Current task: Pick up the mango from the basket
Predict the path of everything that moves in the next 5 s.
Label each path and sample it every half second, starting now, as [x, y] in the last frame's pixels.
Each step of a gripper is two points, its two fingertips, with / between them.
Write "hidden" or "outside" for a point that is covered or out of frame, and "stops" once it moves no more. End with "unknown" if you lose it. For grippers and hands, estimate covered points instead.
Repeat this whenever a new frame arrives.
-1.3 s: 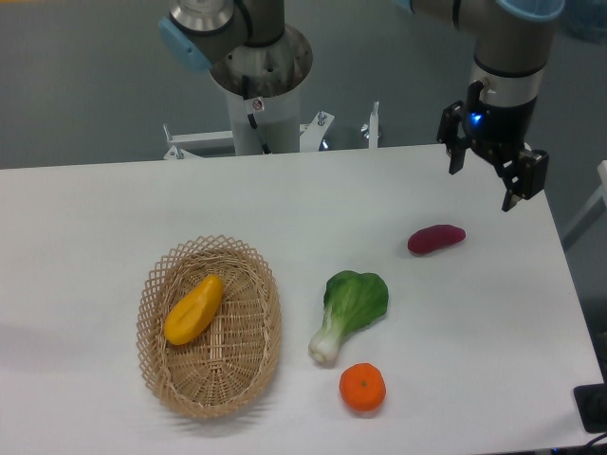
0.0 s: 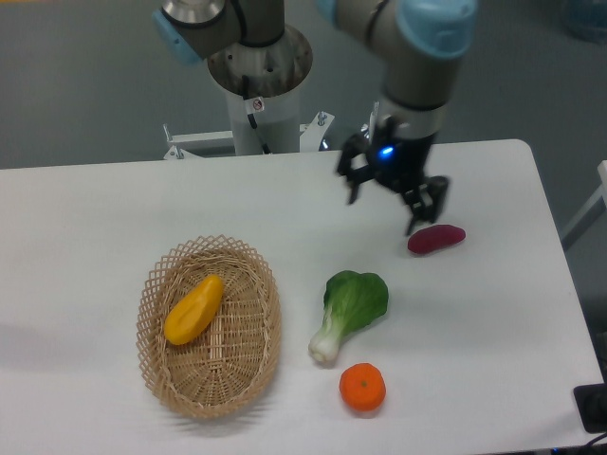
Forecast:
yellow mango: [193, 309] [193, 309] [193, 309] [193, 309] [193, 309] [194, 310] [194, 312] [205, 326] [215, 340] [316, 296] [361, 275]
gripper: [409, 229]/[355, 201] [301, 270]/[248, 243] [228, 299]/[185, 268] [222, 306]/[184, 275] [221, 310]/[183, 280] [223, 312]/[186, 284] [215, 310]/[193, 293] [212, 312]/[193, 298] [237, 331]/[215, 318] [343, 289]/[317, 274] [425, 250]/[400, 234]

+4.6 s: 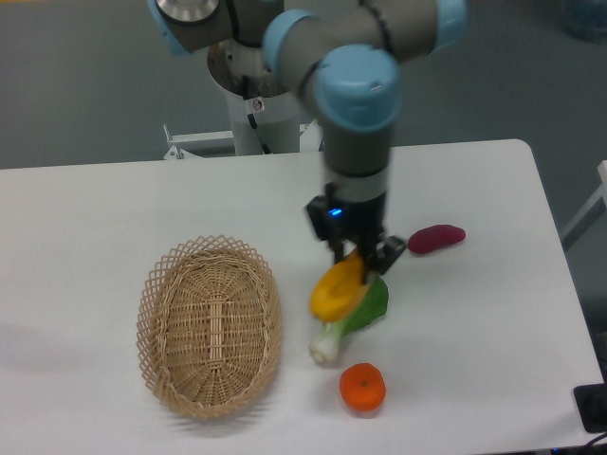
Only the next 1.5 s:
yellow mango: [340, 285] [367, 272] [395, 259] [411, 251]
gripper: [365, 277]/[339, 261] [432, 247]/[407, 231] [439, 245]/[414, 229] [439, 246]/[414, 229]

